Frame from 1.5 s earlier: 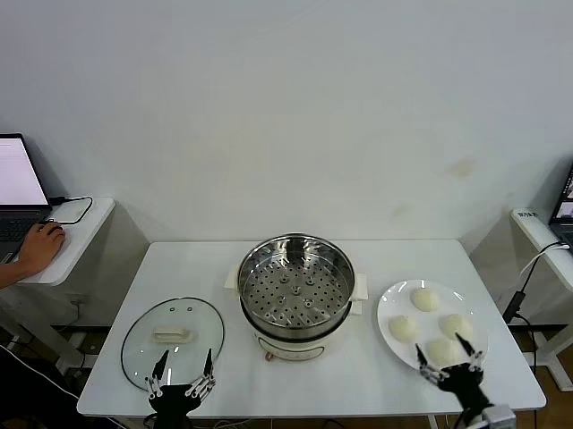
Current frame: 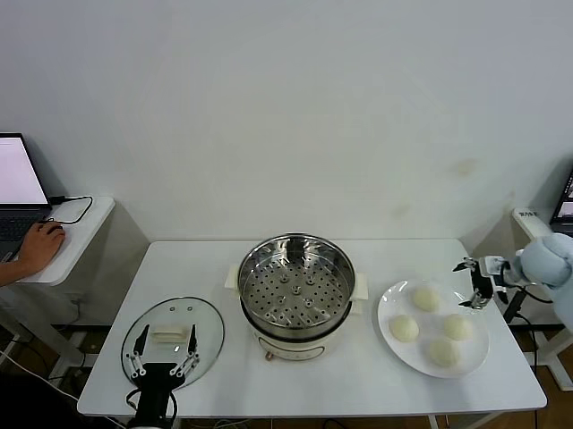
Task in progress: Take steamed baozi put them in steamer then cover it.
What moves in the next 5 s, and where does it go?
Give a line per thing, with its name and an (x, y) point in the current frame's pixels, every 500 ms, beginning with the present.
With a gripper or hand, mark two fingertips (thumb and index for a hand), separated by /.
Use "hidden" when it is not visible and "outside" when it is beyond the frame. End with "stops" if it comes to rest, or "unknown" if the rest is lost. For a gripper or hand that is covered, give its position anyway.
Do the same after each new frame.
white baozi: (425, 298) (425, 298) (425, 298) (425, 298) (430, 289) (383, 268) (336, 248) (302, 242) (293, 254) (291, 259) (291, 260)
human hand: (35, 225)/(57, 223) (37, 225)/(61, 223) (39, 225)/(64, 223) stops
robot's left gripper: (147, 327)/(192, 328) (142, 330)/(188, 330) (141, 329)/(186, 329) (141, 330)/(186, 329) (137, 325)/(183, 324) (134, 318)/(180, 318) (127, 313)/(175, 312) (122, 315)/(170, 313) (123, 315)/(171, 313) (122, 315)/(169, 312) (126, 309)/(174, 307)
robot's right gripper: (453, 275)/(458, 306) (433, 283)/(440, 313) (425, 286)/(433, 314) (424, 290)/(431, 313) (430, 278)/(436, 298) (402, 221)/(409, 243) (328, 214)/(340, 235) (291, 240)/(310, 254) (282, 252)/(303, 261) (279, 255)/(306, 264) (301, 226)/(327, 249)

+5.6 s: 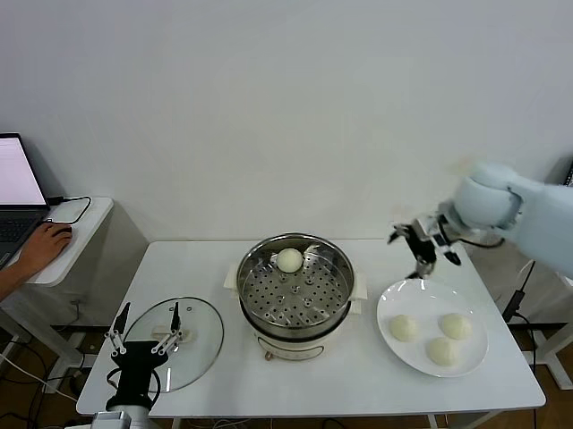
white baozi: (404, 328) (404, 328) (404, 328) (404, 328) (405, 322) (402, 284) (353, 255) (289, 262) (264, 281) (261, 285) (261, 285)
robot's right gripper: (394, 250)/(408, 284) (412, 288)/(424, 321) (412, 307)/(423, 340) (400, 312)/(410, 343) (400, 314)/(407, 338) (406, 275)/(412, 300) (349, 227)/(353, 254) (282, 253)/(286, 280) (262, 272)/(265, 298) (273, 257)/(278, 290) (356, 246)/(368, 281)

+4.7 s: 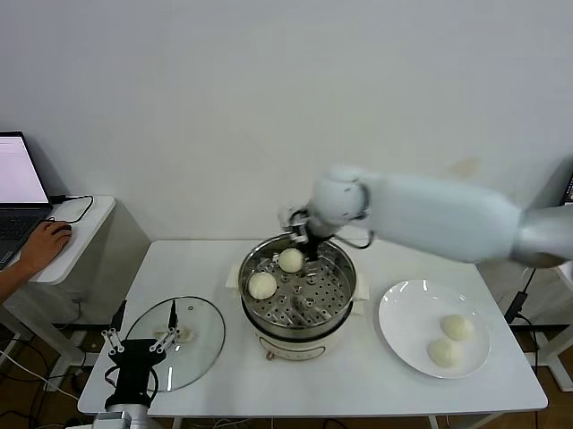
white baozi: (443, 352) (443, 352) (443, 352) (443, 352) (445, 351) (445, 348) (431, 301) (388, 258) (332, 256) (310, 285) (293, 309)
robot's left gripper: (125, 303)/(173, 303) (130, 304)/(177, 305) (131, 312)/(178, 313) (128, 313)/(175, 314) (129, 314)/(176, 314) (128, 312)/(175, 312) (129, 308)/(177, 308) (125, 305)/(173, 305) (115, 305)/(165, 304) stops
robot's right gripper: (299, 244)/(307, 277) (390, 259)/(403, 294) (438, 312)/(453, 347) (442, 333)/(457, 367) (440, 339)/(453, 370) (440, 340)/(450, 365) (434, 300)/(442, 324) (385, 233)/(392, 258) (310, 252)/(325, 275) (280, 291)/(302, 307) (282, 304)/(307, 316)

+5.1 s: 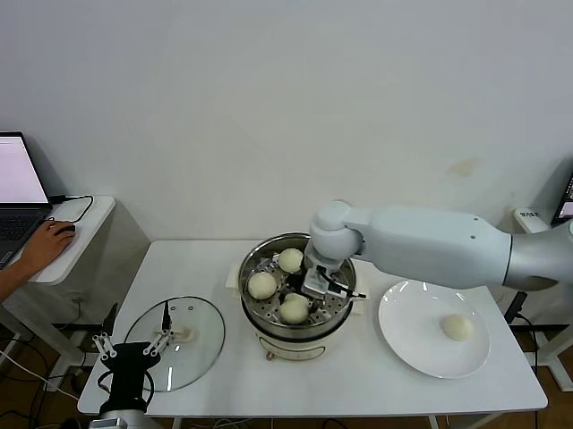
white baozi: (457, 326) (457, 326) (457, 326) (457, 326) (457, 326) (457, 326) (456, 324) (435, 273) (365, 246) (323, 260) (318, 277)
human hand: (45, 223)/(72, 223) (45, 223)/(72, 223) (38, 224)/(63, 222) stops
robot's left gripper: (116, 306)/(165, 304) (115, 304)/(164, 303) (124, 302)/(171, 302) (127, 304)/(174, 305) (122, 308)/(170, 308) (122, 309)/(170, 309) (123, 308)/(171, 308) (128, 307)/(175, 307) (127, 305)/(175, 306) (121, 304)/(169, 304) (121, 304)/(169, 303)
robot's right gripper: (282, 305)/(309, 316) (292, 268)/(323, 290) (379, 246)/(396, 279) (439, 279)/(451, 313) (458, 305)/(467, 338) (457, 313)/(465, 344) (456, 315)/(461, 338) (443, 270)/(447, 293) (359, 223)/(362, 249) (318, 251)/(320, 276) (324, 270)/(326, 294)

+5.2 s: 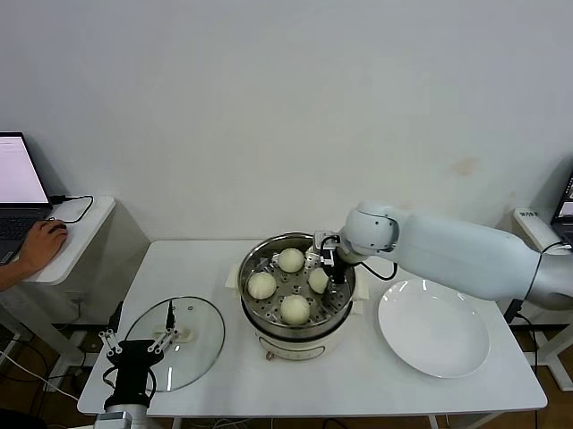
glass lid with cream handle: (173, 344) (173, 344) (173, 344) (173, 344) (173, 344) (173, 344) (173, 344) (172, 341) (173, 336) (170, 326) (168, 307)
robot's left gripper: (121, 304)/(169, 303) (124, 302)/(172, 301) (129, 304)/(175, 304) (132, 312)/(178, 313) (127, 314)/(163, 329) (149, 325)/(161, 345) (163, 317)/(168, 337) (166, 302)/(171, 322) (170, 306)/(172, 316) (169, 307)/(169, 309) (140, 292)/(141, 294)
robot's right gripper: (324, 270)/(326, 294) (320, 248)/(321, 281) (320, 221)/(308, 255) (349, 207)/(319, 232) (438, 252)/(400, 262) (489, 285)/(447, 287) (507, 305)/(464, 305) (506, 312)/(463, 312) (498, 315)/(456, 315) (492, 315)/(451, 317) (484, 316)/(444, 319)

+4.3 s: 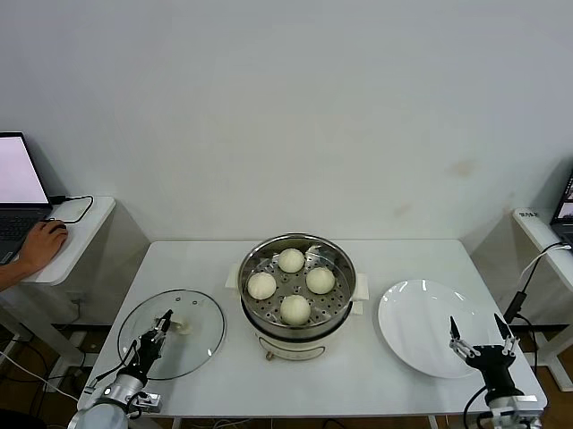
glass lid with cream handle: (171, 334) (169, 315) (166, 295) (184, 279) (227, 274) (270, 271) (287, 275) (297, 277) stops
robot's left gripper: (171, 310)/(171, 312) (155, 299)/(156, 300) (131, 271)/(133, 273) (170, 250)/(172, 252) (219, 245)/(220, 247) (267, 240)/(267, 242) (293, 245)/(293, 247) (296, 249)/(296, 251) (297, 250)/(297, 252) (301, 253)/(301, 256) (290, 248)/(293, 266)
robot's right gripper: (494, 315)/(453, 316) (487, 316)/(446, 318) (479, 317)/(438, 321) (465, 314)/(426, 319) (451, 313)/(413, 319) (446, 314)/(409, 321) (441, 316)/(405, 324) (440, 317)/(404, 325) stops

